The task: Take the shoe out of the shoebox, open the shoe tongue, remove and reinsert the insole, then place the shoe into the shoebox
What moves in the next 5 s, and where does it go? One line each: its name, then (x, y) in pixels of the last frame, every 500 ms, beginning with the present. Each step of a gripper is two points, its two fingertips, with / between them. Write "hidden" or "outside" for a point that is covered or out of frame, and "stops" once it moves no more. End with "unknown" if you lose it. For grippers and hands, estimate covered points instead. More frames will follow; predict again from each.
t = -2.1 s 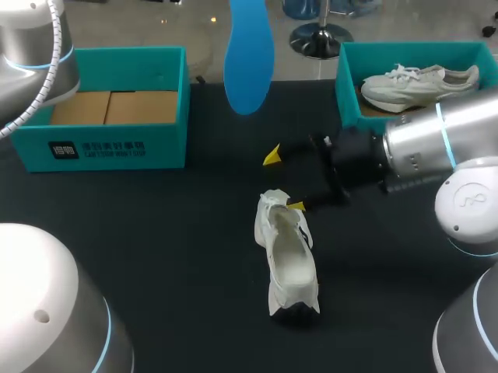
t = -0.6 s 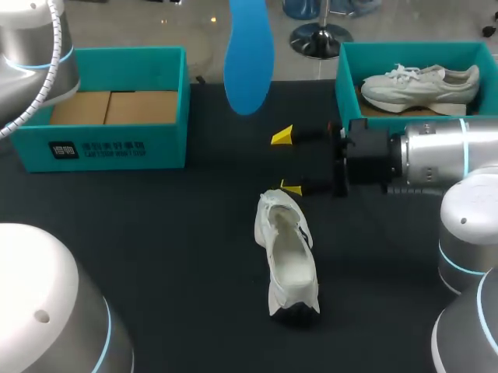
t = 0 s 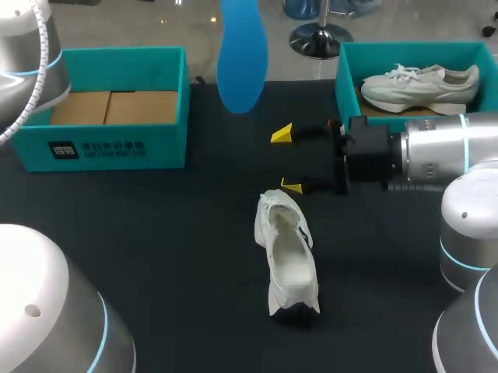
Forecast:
black and blue insole: (242, 40) (218, 76) (213, 116) (210, 123) (206, 130) (210, 142) (220, 157) (232, 166) (247, 164) (262, 162) (265, 165)
left gripper: outside (202, 48)/(198, 42) (198, 95)/(194, 89) (194, 106)/(190, 100) (190, 117)/(187, 111) (195, 135)/(191, 132) (206, 155)/(200, 159) (219, 169)/(212, 176) (234, 170)/(228, 177) (249, 172)/(243, 179) (244, 161)/(233, 181)
right gripper: (271, 141)/(281, 184) (270, 142)/(280, 184) (270, 142)/(280, 184) (270, 142)/(280, 184) (270, 142)/(280, 184) (270, 142)/(280, 184) (270, 142)/(280, 184) (271, 145)/(280, 182) (273, 152)/(279, 175) (275, 159)/(279, 168) (275, 161)/(279, 167)

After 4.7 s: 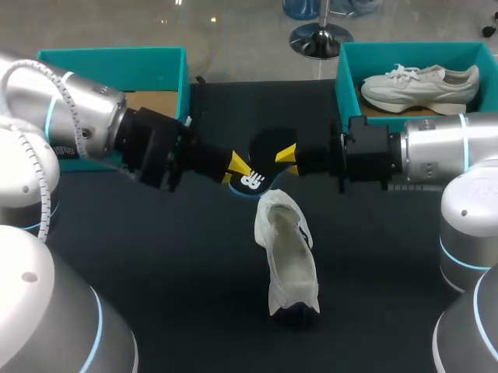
black and blue insole: (265, 162) (264, 167) (264, 169) (264, 169) (264, 170) (264, 170) (265, 168) (272, 173) stops
left gripper: (252, 173)/(246, 180) (239, 154)/(224, 183) (226, 127)/(197, 171) (225, 117)/(188, 155) (233, 106)/(188, 136) (249, 95)/(199, 114) (258, 87)/(205, 100) (258, 89)/(205, 101) (258, 86)/(204, 100) (227, 104)/(187, 130) (202, 120)/(174, 156)

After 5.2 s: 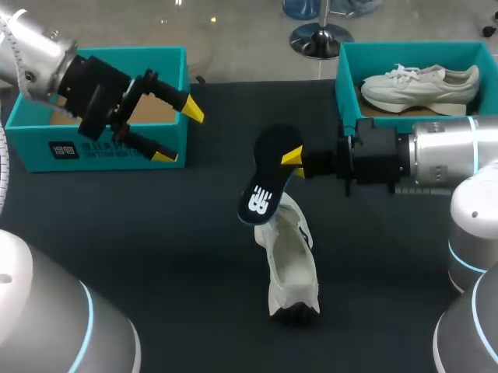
black and blue insole: (271, 173) (271, 173) (271, 173) (271, 173) (271, 173) (271, 173) (271, 174) (264, 177) (251, 182) (243, 185) (241, 187)
left gripper: (202, 121)/(177, 159) (199, 122)/(178, 158) (209, 138)/(203, 175) (236, 139)/(229, 176) (262, 141)/(255, 178) (265, 157)/(263, 166) (267, 158)/(264, 166) (259, 160)/(256, 168) (245, 164)/(242, 172) (238, 166)/(234, 174) (235, 168)/(232, 176)
right gripper: (281, 163)/(284, 169) (281, 163)/(284, 169) (281, 163)/(284, 169) (281, 163)/(284, 169) (281, 163)/(284, 169) (281, 163)/(284, 169) (282, 163)/(285, 169) (287, 146)/(294, 169) (297, 124)/(316, 161) (298, 116)/(330, 152) (298, 116)/(342, 143)

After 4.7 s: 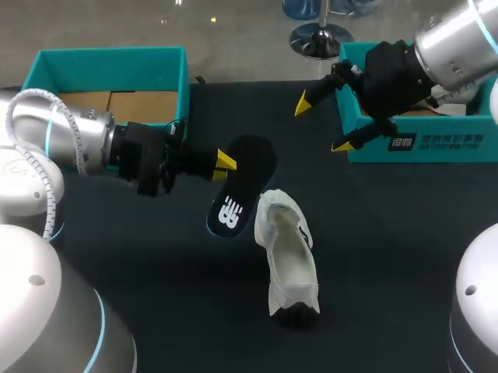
black and blue insole: (242, 185) (240, 188) (240, 189) (241, 188) (240, 190) (239, 196) (233, 218) (215, 263) (217, 291) (227, 296) (235, 298)
left gripper: (237, 166)/(233, 174) (235, 170)/(231, 177) (235, 170)/(231, 178) (235, 170)/(232, 177) (235, 171)/(232, 179) (236, 177)/(231, 184) (230, 197)/(225, 204) (215, 240)/(209, 247) (217, 267)/(211, 274) (226, 272)/(220, 279) (233, 275)/(227, 281)
right gripper: (295, 116)/(332, 150) (299, 116)/(348, 138) (302, 119)/(354, 135) (304, 122)/(357, 136) (319, 131)/(372, 146) (346, 151)/(398, 169) (356, 163)/(407, 182) stops

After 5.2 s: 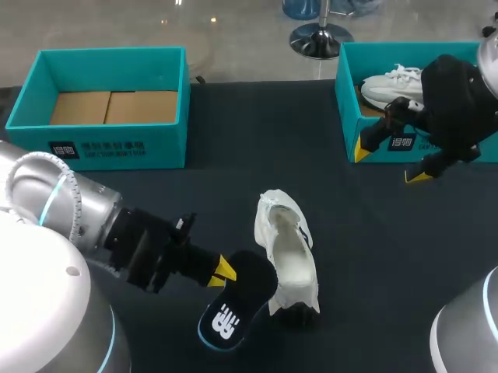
black and blue insole: (239, 300) (268, 296) (281, 297) (282, 293) (285, 291) (288, 288) (287, 282) (287, 276) (287, 269) stops
left gripper: (236, 277)/(230, 284) (263, 274)/(258, 281) (274, 277)/(269, 283) (274, 276)/(270, 282) (277, 274)/(273, 281) (280, 272)/(275, 278) (279, 269)/(275, 275) (278, 266)/(274, 272) (278, 260)/(274, 266) (283, 259)/(277, 267) (287, 261)/(276, 273)

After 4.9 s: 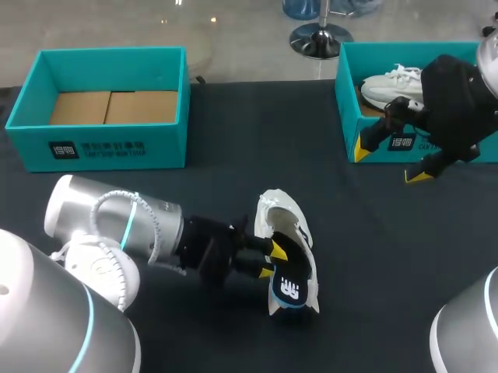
black and blue insole: (290, 267) (287, 265) (285, 257) (286, 256) (289, 256) (287, 254) (284, 248) (286, 247) (287, 246) stops
left gripper: (288, 259)/(276, 273) (282, 267)/(277, 273) (279, 261)/(275, 267) (283, 256)/(274, 270) (285, 261)/(273, 277) (279, 266)/(274, 272) (277, 262)/(272, 267) (280, 263)/(273, 272) (280, 265)/(274, 273) (281, 260)/(275, 267) (287, 256)/(275, 270)

